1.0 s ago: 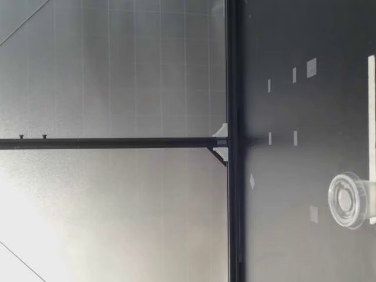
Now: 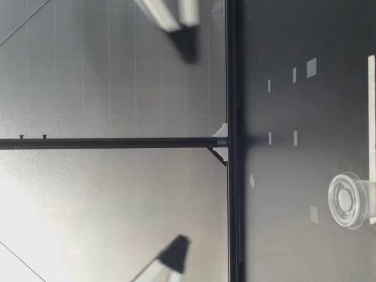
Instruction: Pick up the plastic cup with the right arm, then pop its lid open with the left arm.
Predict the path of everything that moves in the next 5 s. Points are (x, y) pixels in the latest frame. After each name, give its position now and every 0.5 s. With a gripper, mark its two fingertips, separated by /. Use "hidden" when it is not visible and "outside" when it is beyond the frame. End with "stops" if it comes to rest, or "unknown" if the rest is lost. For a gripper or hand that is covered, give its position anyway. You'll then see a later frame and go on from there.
translucent plastic cup: (354, 200) (354, 200) (354, 200) (355, 200) (358, 200) (358, 199) (357, 199) (165, 113) (144, 149) (159, 161) (197, 137)
clear plastic lid: (347, 200) (347, 200) (347, 200) (348, 202) (353, 207) (355, 209) (354, 210) (156, 119) (134, 153) (145, 162) (205, 139)
left gripper: (186, 239)/(181, 236) (259, 225)/(253, 221) (306, 218)/(300, 214) (332, 217)/(326, 213) (346, 217)/(340, 213) (358, 218)/(351, 213) (342, 216)/(336, 211) (135, 257)/(142, 257) (117, 215)/(163, 211) (85, 193)/(165, 186) (89, 196)/(158, 186)
right gripper: (192, 62)/(187, 61) (286, 114)/(273, 111) (340, 151)/(322, 147) (363, 176)/(342, 169) (371, 190)/(347, 178) (375, 199)/(350, 183) (375, 196)/(354, 184) (185, 112)/(182, 110) (167, 153)/(170, 154) (182, 168)/(179, 168) (224, 146)/(214, 154)

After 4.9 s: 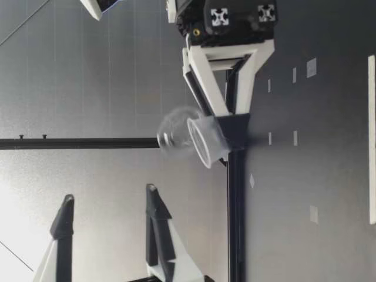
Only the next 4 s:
translucent plastic cup: (210, 140) (145, 126) (123, 96) (110, 78) (113, 79) (115, 79) (116, 79) (119, 82) (123, 84)
clear plastic lid: (181, 132) (302, 169) stops
left gripper: (69, 196)/(150, 185) (169, 199)/(188, 190) (164, 185)/(174, 184) (162, 177)/(167, 180) (164, 177)/(168, 179) (166, 177)/(170, 179) (166, 177)/(170, 179) (166, 177)/(170, 179) (170, 176)/(175, 179)
right gripper: (237, 149)/(225, 157) (173, 133)/(169, 140) (148, 105)/(145, 114) (134, 89)/(132, 99) (137, 89)/(134, 100) (140, 90)/(137, 100) (140, 90)/(137, 100) (145, 92)/(142, 103) (148, 94)/(145, 105)

